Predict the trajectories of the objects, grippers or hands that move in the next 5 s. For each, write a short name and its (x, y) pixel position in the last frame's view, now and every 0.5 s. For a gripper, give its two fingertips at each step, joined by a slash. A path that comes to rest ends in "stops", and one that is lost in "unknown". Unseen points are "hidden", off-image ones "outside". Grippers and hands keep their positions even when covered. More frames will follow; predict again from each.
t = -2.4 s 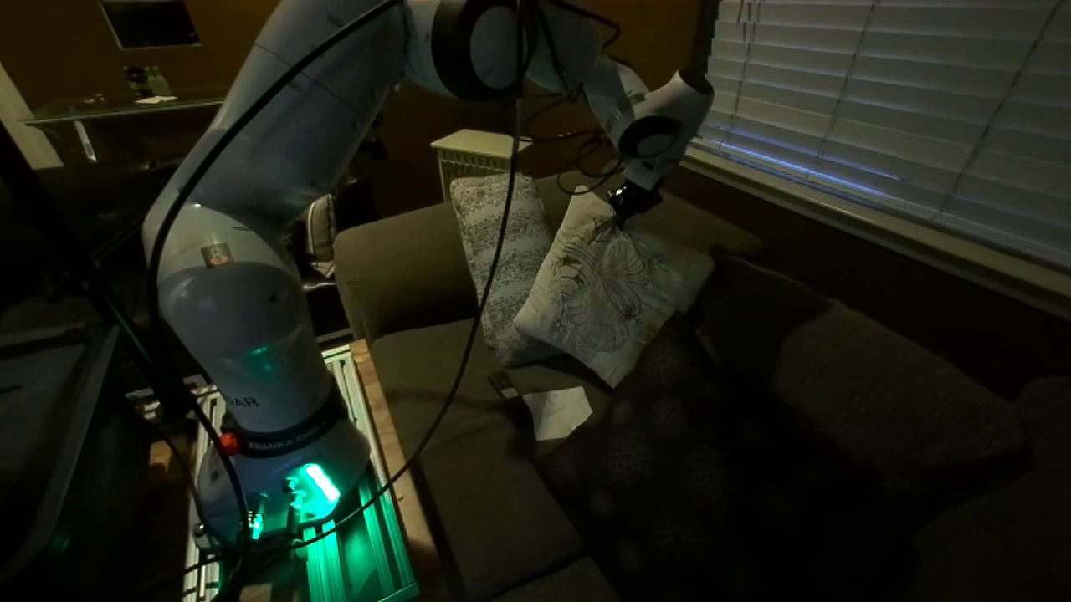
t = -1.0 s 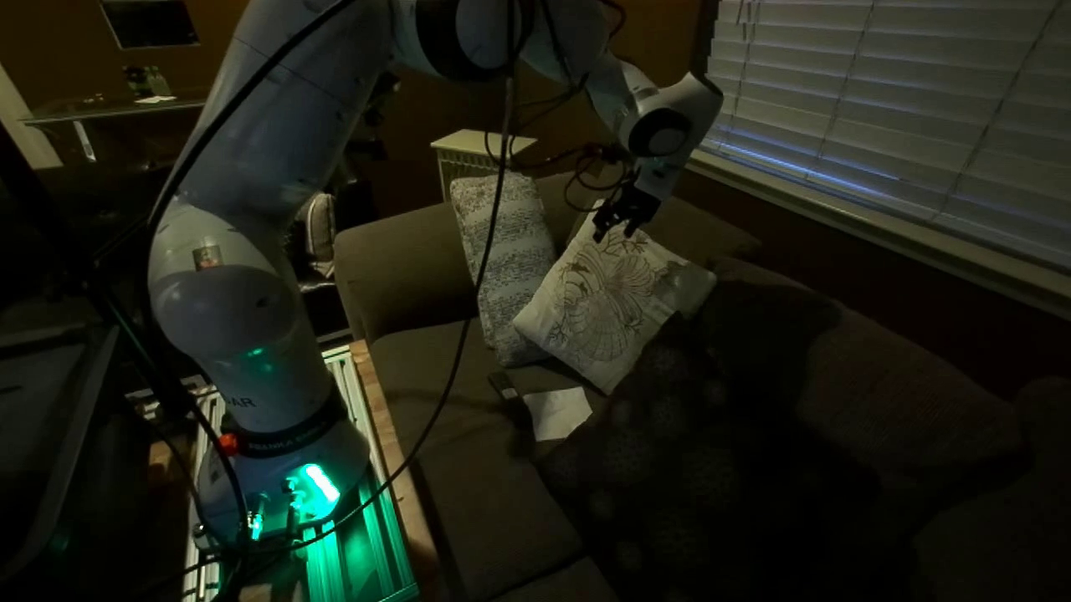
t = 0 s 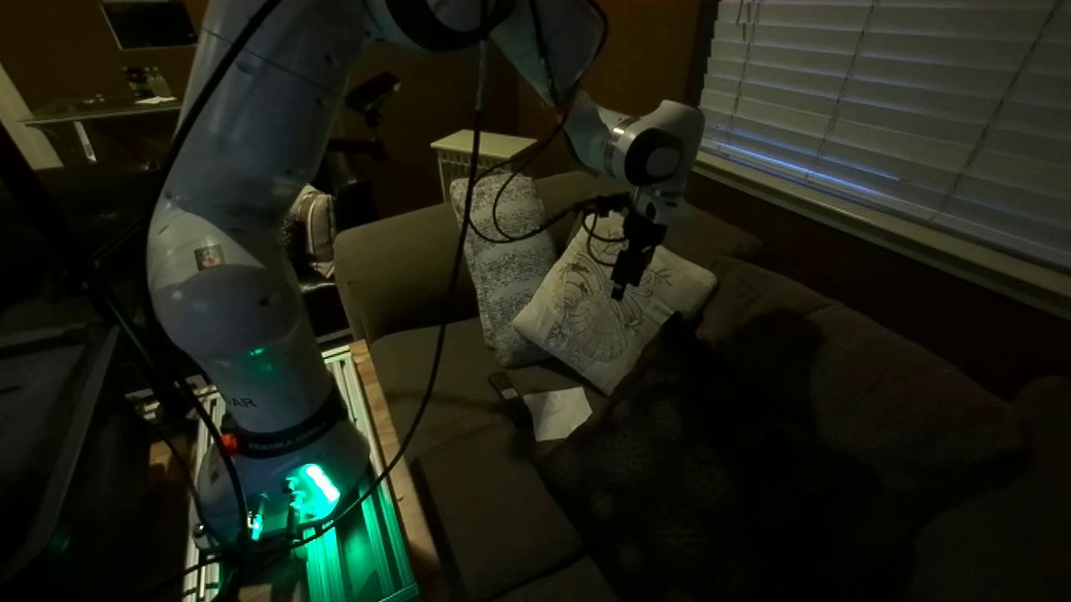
dark patterned pillow: (706, 482) (706, 482) (706, 482) (706, 482) (706, 482) (706, 482) (706, 482) (706, 482) (706, 482) (712, 478) (730, 468)
gripper: (618, 300)/(635, 287) (643, 306)/(653, 291) (671, 336)/(682, 313) (689, 369)/(699, 343) (702, 394)/(708, 365) (715, 389)/(720, 360) (704, 400)/(707, 378) (706, 391)/(708, 384) (708, 386)/(709, 385) (709, 375)/(710, 374) (723, 361)/(723, 361)

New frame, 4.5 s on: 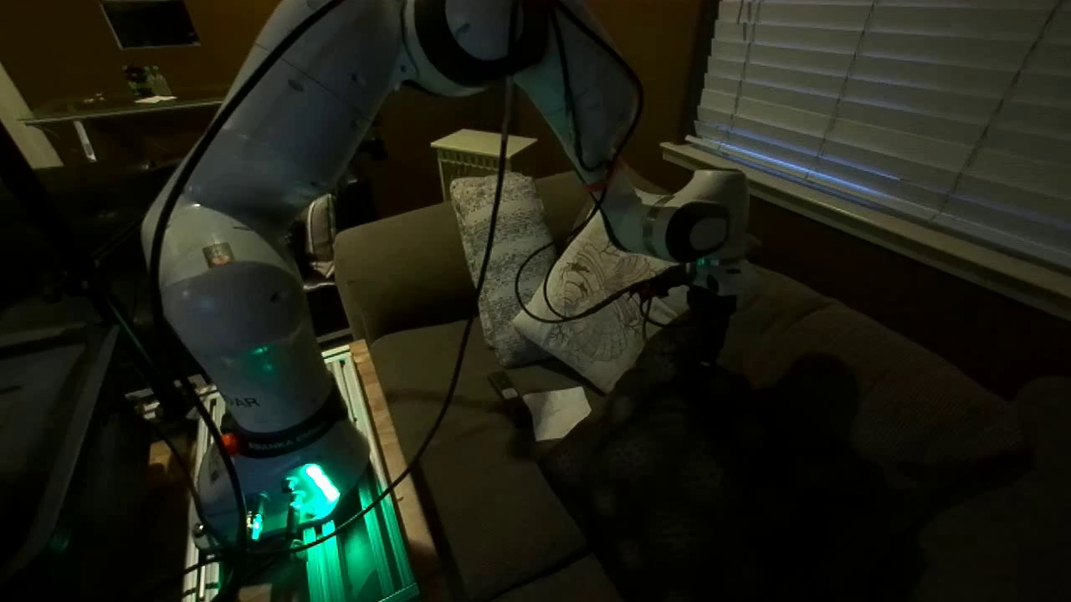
dark patterned pillow: (711, 478) (729, 469) (738, 460) (745, 447) (746, 443) (745, 446) (743, 451) (740, 449) (736, 454) (731, 459) (728, 462)
gripper: (709, 376)/(710, 375) (721, 362)/(722, 361) (732, 348)/(733, 347) (734, 320)/(734, 319) (731, 319)/(731, 319) (732, 321)/(732, 321) (723, 340)/(723, 340) (743, 323)/(743, 323) (744, 319)/(745, 319) (764, 306)/(764, 307) (762, 274)/(763, 279)

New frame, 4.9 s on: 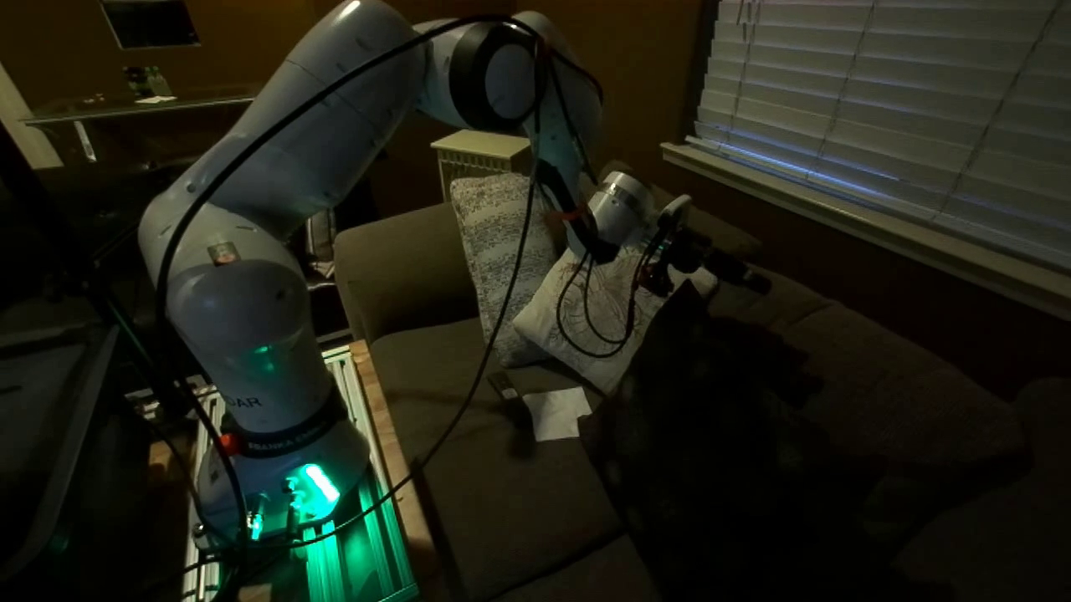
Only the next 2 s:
gripper: (767, 282)/(769, 287) (740, 250)/(742, 258) (710, 244)/(712, 245) (680, 245)/(678, 234) (651, 253)/(649, 241)

